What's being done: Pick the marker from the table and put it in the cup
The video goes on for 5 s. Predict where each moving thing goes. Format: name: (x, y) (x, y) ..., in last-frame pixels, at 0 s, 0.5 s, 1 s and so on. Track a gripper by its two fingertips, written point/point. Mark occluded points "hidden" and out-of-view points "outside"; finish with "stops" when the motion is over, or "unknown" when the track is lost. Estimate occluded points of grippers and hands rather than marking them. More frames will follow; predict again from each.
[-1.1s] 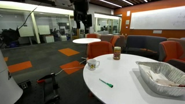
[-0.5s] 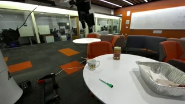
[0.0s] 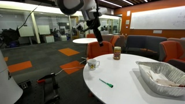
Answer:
green marker: (106, 83) (106, 83) (106, 83) (106, 83) (106, 83) (106, 83) (106, 83) (106, 83) (107, 83) (107, 81) (107, 70)
gripper: (102, 46)/(99, 41) (119, 67)/(119, 59) (114, 73)/(119, 67) (104, 75)/(112, 73) (107, 75)/(115, 72) (109, 80)/(115, 75) (107, 84)/(113, 78) (106, 86)/(112, 80) (107, 86)/(110, 83) (109, 85)/(110, 83) (109, 71)/(110, 70)

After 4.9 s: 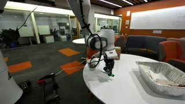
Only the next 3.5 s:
green marker: (108, 73) (104, 62) (97, 59) (96, 60) (95, 62) stops
gripper: (110, 76)/(111, 75) (107, 63)/(108, 62) (100, 59)/(100, 58) (98, 58)/(98, 57) (97, 60)/(96, 57) (98, 56)/(99, 51) (102, 53)/(103, 48) (100, 54)/(101, 49)

